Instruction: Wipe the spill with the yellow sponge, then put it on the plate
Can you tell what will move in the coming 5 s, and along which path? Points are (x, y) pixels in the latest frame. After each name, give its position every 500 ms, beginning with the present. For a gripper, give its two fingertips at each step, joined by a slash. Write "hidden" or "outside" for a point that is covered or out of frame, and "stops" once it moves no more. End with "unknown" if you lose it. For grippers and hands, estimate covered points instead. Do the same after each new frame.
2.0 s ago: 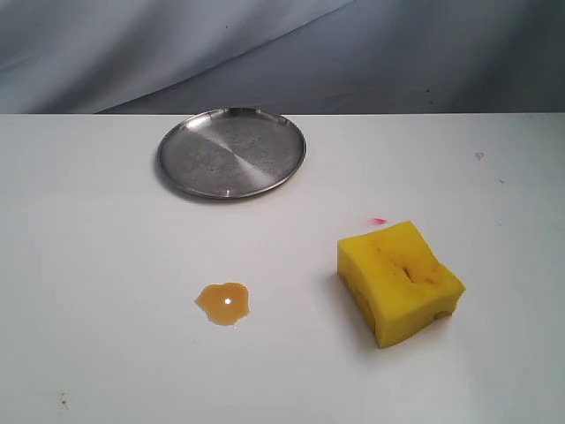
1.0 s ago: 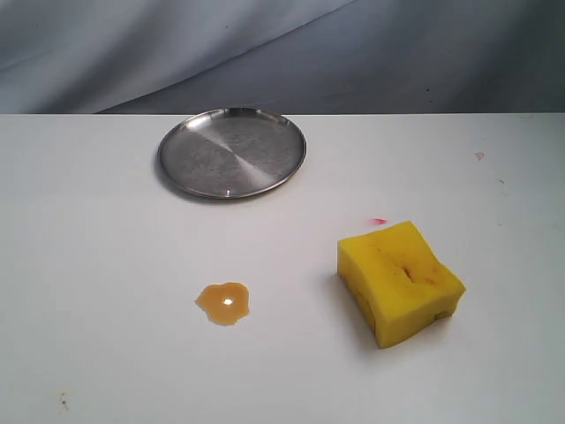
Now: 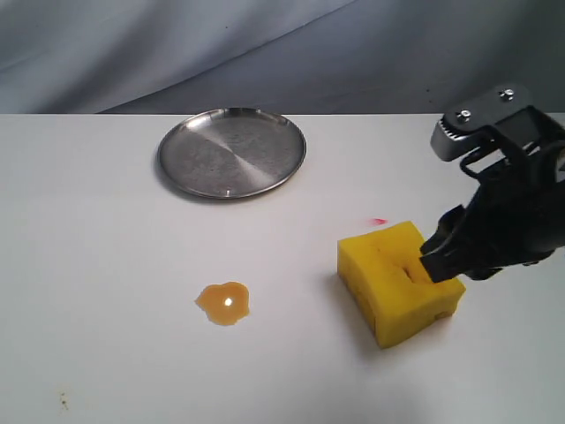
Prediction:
yellow sponge: (399, 283) (399, 283) (398, 287) (317, 266) (242, 283) (216, 306) (262, 307) (270, 317) (215, 305) (292, 267) (280, 324)
robot's right gripper: (427, 254)/(461, 235) (386, 261)/(440, 242) (395, 287)/(415, 281) (355, 250)/(365, 248) (179, 276)/(188, 273) (217, 287)/(226, 283) (295, 279)/(302, 276) (255, 312)/(263, 307) (205, 292)/(212, 287) (289, 252)/(295, 248) (299, 307)/(305, 302)

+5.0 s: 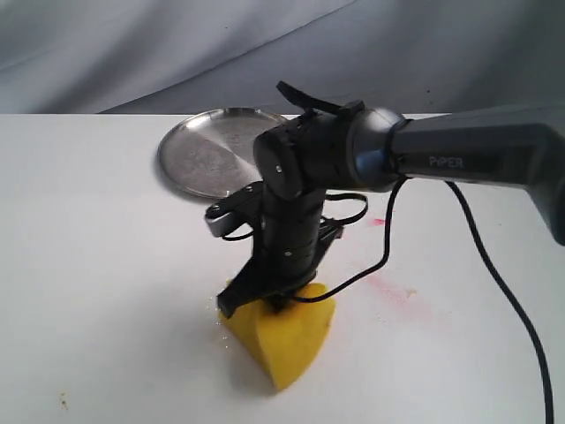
yellow sponge: (279, 329) (300, 272) (313, 280) (325, 287) (338, 295) (250, 305) (163, 307) (186, 194) (227, 122) (215, 121) (203, 143)
robot's right gripper: (278, 311)/(284, 307) (287, 254)/(293, 249) (259, 305)/(265, 301) (242, 264)/(248, 261) (329, 283)/(335, 279) (231, 328)/(237, 323) (153, 295)/(159, 291) (186, 174)/(192, 172) (235, 102)/(240, 103) (224, 101)/(250, 107) (243, 108)/(258, 109)

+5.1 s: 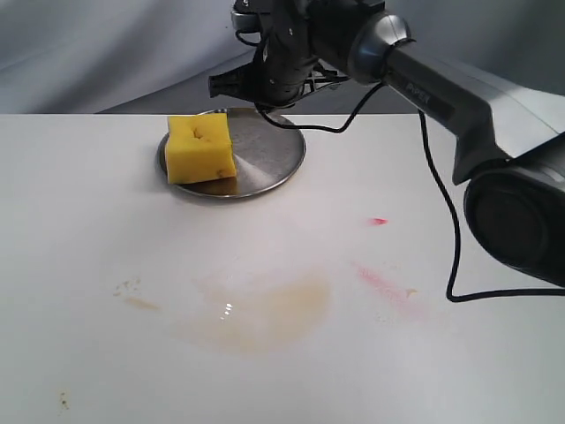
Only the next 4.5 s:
robot's right gripper: (260, 109)/(262, 109) (278, 113)/(278, 113) (345, 148)/(345, 148) (496, 222)/(496, 222) outside outside stops

